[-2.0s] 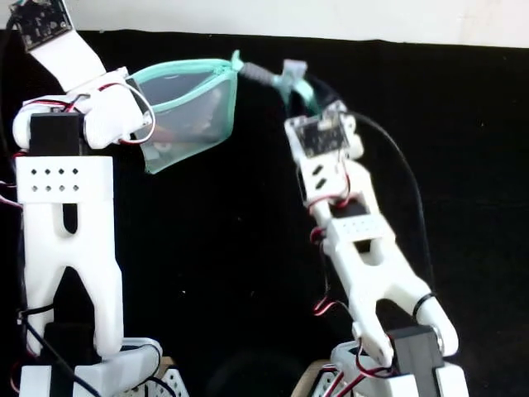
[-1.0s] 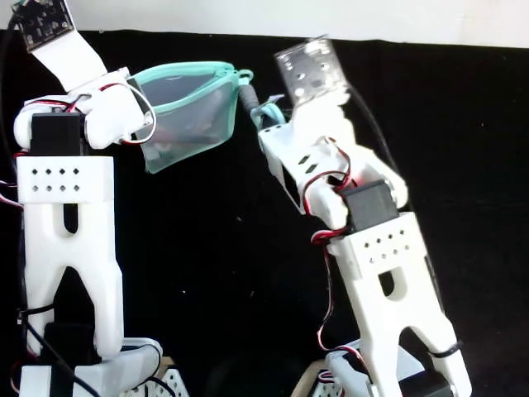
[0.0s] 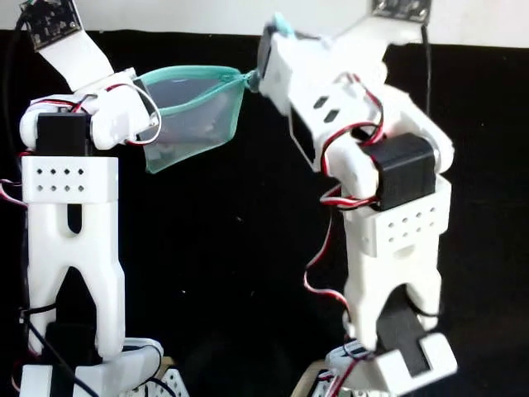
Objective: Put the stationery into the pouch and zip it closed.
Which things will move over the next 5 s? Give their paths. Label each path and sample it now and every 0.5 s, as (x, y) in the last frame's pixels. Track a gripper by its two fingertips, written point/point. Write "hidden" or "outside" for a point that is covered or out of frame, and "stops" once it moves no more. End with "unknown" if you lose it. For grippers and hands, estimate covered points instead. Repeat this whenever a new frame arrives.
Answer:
clear pouch with mint green zipper: (189, 115) (191, 113) (214, 97) (243, 103) (213, 146) (201, 164) (201, 164) (201, 164) (201, 164) (206, 167) (215, 172)
left gripper: (141, 104)/(147, 108) (142, 99)/(149, 103) (162, 76)/(169, 79) (187, 63)/(194, 66) (148, 59)/(179, 58) (102, 83)/(145, 80) (70, 131)/(115, 128) (131, 187)/(179, 185) (157, 166)/(203, 167) (179, 152)/(220, 154) (203, 149)/(238, 155)
right gripper: (269, 26)/(281, 22) (269, 2)/(279, 0) outside outside outside outside outside outside outside outside outside

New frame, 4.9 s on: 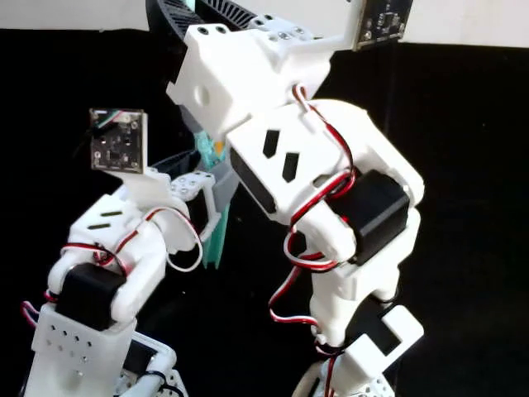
clear pouch with mint green zipper: (212, 171) (216, 174) (212, 176) (215, 176) (217, 177) (215, 177) (215, 175) (216, 172) (206, 161) (164, 144) (200, 137)
left gripper: (198, 150)/(236, 155) (210, 146)/(239, 155) (205, 153)/(224, 159) (202, 168)/(214, 172) (201, 178)/(211, 182) (196, 182)/(206, 185) (193, 176)/(203, 179) (193, 163)/(203, 166) (186, 121)/(198, 122) (145, 90)/(155, 90) (194, 100)/(203, 102)
right gripper: outside outside outside outside outside outside outside (359, 81)/(368, 81) (333, 106)/(341, 106) (279, 123)/(287, 121) (291, 132)/(300, 130)

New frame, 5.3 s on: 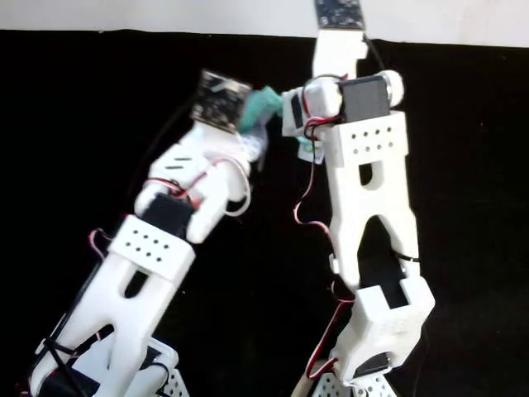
clear pouch with mint green zipper: (250, 141) (269, 156) (256, 163) (243, 171) (233, 174) stops
left gripper: (252, 126)/(260, 130) (248, 170)/(274, 177) (238, 152)/(270, 157) (227, 134)/(267, 137) (211, 96)/(270, 101) (191, 122)/(247, 132) (154, 148)/(198, 157) (106, 175)/(131, 177) (75, 203)/(84, 201) (112, 236)/(120, 236) (139, 238)/(147, 239)
right gripper: (311, 141)/(319, 139) (342, 164)/(351, 162) (343, 169)/(355, 167) (343, 173)/(358, 171) (341, 172)/(376, 169) (335, 172)/(373, 168) (330, 188)/(365, 184) (327, 214)/(354, 210) (330, 237)/(349, 234) (358, 245)/(367, 243) (341, 260)/(350, 258)

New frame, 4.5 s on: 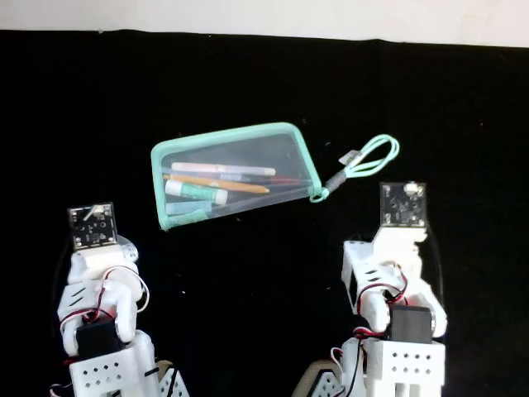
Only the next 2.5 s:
left gripper: (112, 236)/(120, 236) (139, 238)/(147, 239) (155, 245)/(163, 246) (154, 257)/(162, 258) (153, 269)/(161, 270) (153, 271)/(160, 273)
right gripper: (358, 245)/(367, 243) (341, 260)/(350, 258) (331, 270)/(340, 269) (331, 275)/(340, 273) stops

